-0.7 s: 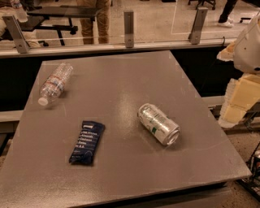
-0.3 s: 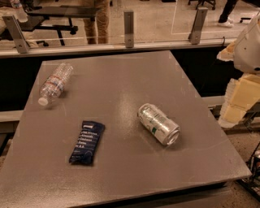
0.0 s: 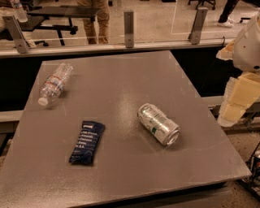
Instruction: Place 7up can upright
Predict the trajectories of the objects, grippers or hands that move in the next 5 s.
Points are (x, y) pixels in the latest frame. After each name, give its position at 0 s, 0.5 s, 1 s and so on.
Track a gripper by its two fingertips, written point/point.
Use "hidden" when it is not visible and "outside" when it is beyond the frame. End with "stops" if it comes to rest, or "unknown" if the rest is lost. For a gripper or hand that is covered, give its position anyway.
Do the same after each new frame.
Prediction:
silver and green 7up can: (158, 124) (158, 124) (158, 124) (158, 124) (158, 124) (158, 124) (158, 124) (155, 118) (151, 112) (148, 105) (145, 96)
robot gripper with yellow fingers: (224, 124)/(218, 56) (187, 120)/(192, 59) (161, 119)/(183, 64) (144, 121)/(182, 73) (137, 126)/(180, 85) (133, 131)/(174, 95) (136, 134)/(167, 107) (136, 125)/(161, 103) (135, 117)/(155, 99) (134, 108)/(150, 93) (132, 100)/(145, 84)

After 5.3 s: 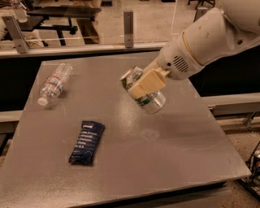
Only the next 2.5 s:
silver and green 7up can: (143, 90) (143, 92) (144, 94) (145, 96) (146, 99) (147, 102)
robot gripper with yellow fingers: (131, 94)/(142, 78) (134, 96)/(144, 79) (136, 98)/(146, 80) (138, 100)/(147, 82) (141, 104)/(149, 86) (142, 106)/(151, 88)

